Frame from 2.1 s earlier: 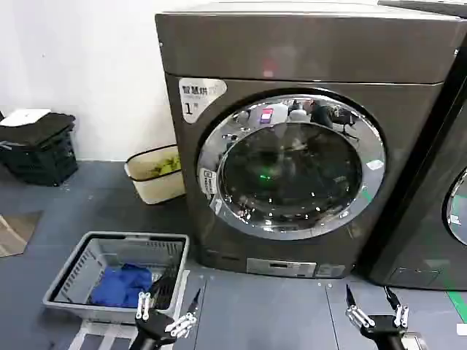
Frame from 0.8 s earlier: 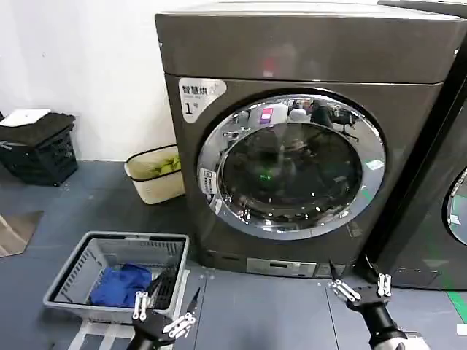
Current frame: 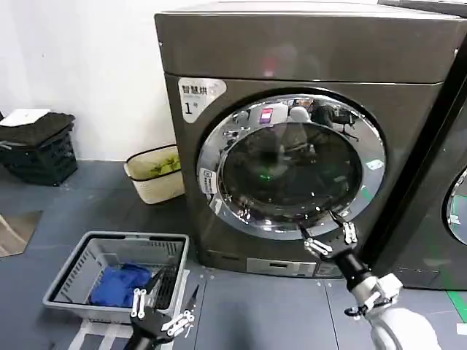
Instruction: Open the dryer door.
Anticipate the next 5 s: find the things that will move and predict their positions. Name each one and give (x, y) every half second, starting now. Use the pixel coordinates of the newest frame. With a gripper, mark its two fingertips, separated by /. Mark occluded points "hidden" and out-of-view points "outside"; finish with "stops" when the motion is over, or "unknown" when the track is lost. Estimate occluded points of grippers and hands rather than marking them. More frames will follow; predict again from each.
robot's left gripper: (168, 275)/(199, 290) (168, 275)/(199, 290) (168, 276)/(199, 290) (168, 275)/(199, 290) (167, 275)/(198, 289) (167, 275)/(198, 289) (167, 274)/(198, 289) (166, 273)/(198, 288) (165, 273)/(197, 287) (162, 270)/(193, 284) (154, 257)/(184, 271)
robot's right gripper: (295, 215)/(321, 202) (273, 205)/(297, 189) (256, 197)/(278, 180) (239, 193)/(260, 175) (226, 189)/(245, 170) (215, 189)/(234, 169) (206, 188)/(225, 169) (198, 187)/(216, 167) (189, 187)/(207, 167) (187, 196)/(203, 173) (191, 207)/(203, 181)

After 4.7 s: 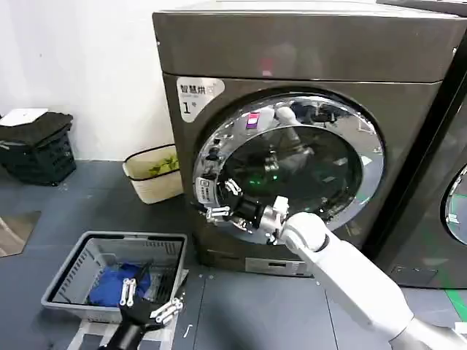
round glass dryer door with chrome rim: (288, 170) (290, 176) (291, 183) (297, 193) (301, 202) (298, 204) (299, 207) (312, 223) (358, 245) (413, 246) (446, 242)
robot's left gripper: (159, 268)/(190, 281) (147, 251)/(178, 265) (138, 241)/(168, 254) (136, 222)/(164, 235) (152, 204)/(177, 216) (182, 193)/(203, 207) (226, 188)/(245, 206) (265, 196)/(283, 219) (308, 204)/(327, 231) (354, 217)/(374, 248) (385, 220)/(406, 253)
robot's right gripper: (187, 201)/(201, 177) (193, 214)/(204, 186) (203, 235)/(208, 201) (225, 265)/(220, 226) (257, 286)/(245, 243) (294, 270)/(284, 227) (342, 291)/(335, 245) (402, 322)/(401, 268) outside outside outside

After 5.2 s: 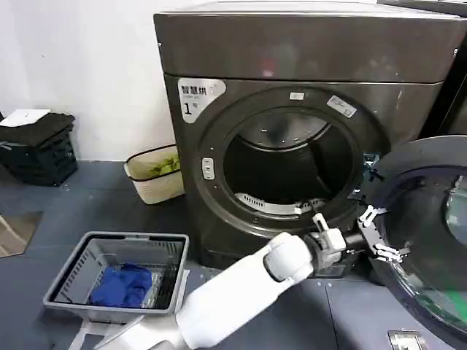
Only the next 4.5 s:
round glass dryer door with chrome rim: (452, 239) (458, 233) stops
robot's left gripper: (396, 219)/(416, 252) (381, 209)/(399, 238) (396, 225)/(418, 257) (332, 233)/(355, 264) (229, 222)/(249, 242) (170, 220)/(192, 228) (125, 237)/(149, 232) (92, 251)/(117, 240) (75, 258)/(100, 245) (72, 266)/(98, 252)

